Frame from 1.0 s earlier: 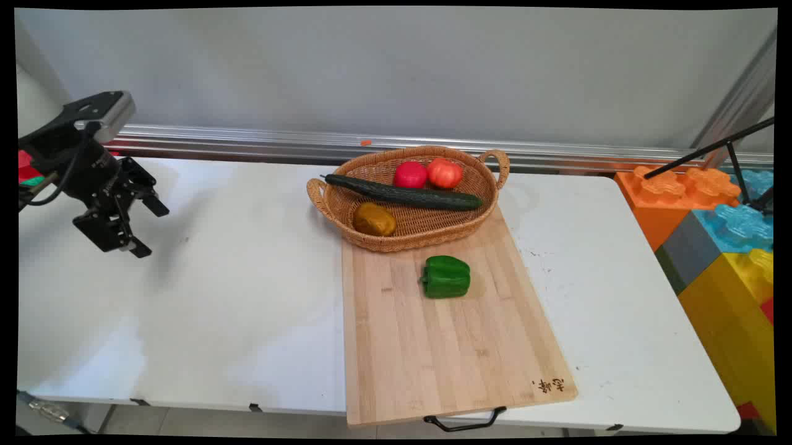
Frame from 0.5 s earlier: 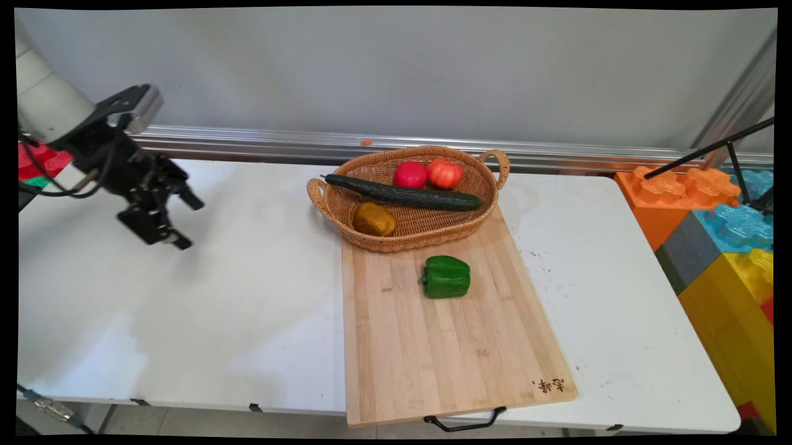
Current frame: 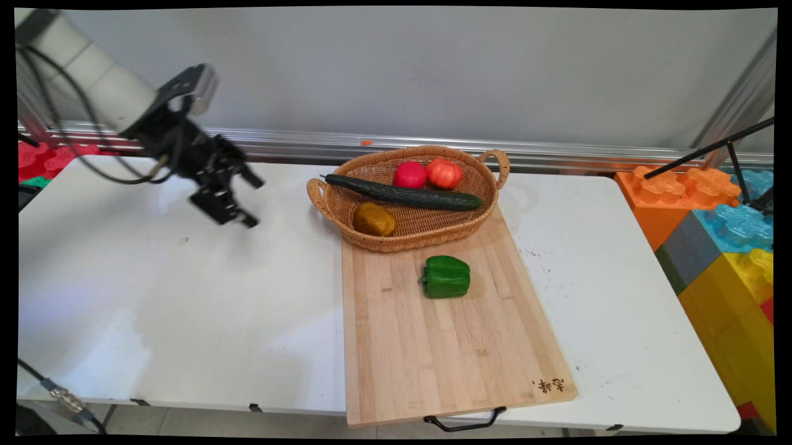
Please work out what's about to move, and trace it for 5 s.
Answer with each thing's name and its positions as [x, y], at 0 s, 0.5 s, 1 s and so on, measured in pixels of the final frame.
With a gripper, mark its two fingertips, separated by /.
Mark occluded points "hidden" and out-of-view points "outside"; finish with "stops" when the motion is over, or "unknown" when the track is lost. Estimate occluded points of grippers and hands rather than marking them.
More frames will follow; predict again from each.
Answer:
yellow-brown potato: [374, 219] [374, 219] [374, 219] [374, 219] [374, 219] [374, 219] [379, 219] [396, 208] [421, 201] [431, 227] [415, 275]
black robot gripper: [254, 224]/[260, 184] [323, 194]/[329, 152] [348, 190]/[366, 150] [362, 212]/[379, 172] [364, 225]/[383, 187] [368, 231]/[386, 198] [375, 232]/[389, 206] [390, 222]/[403, 196] [416, 215]/[428, 187] [427, 243]/[438, 212] [411, 289]/[422, 259]

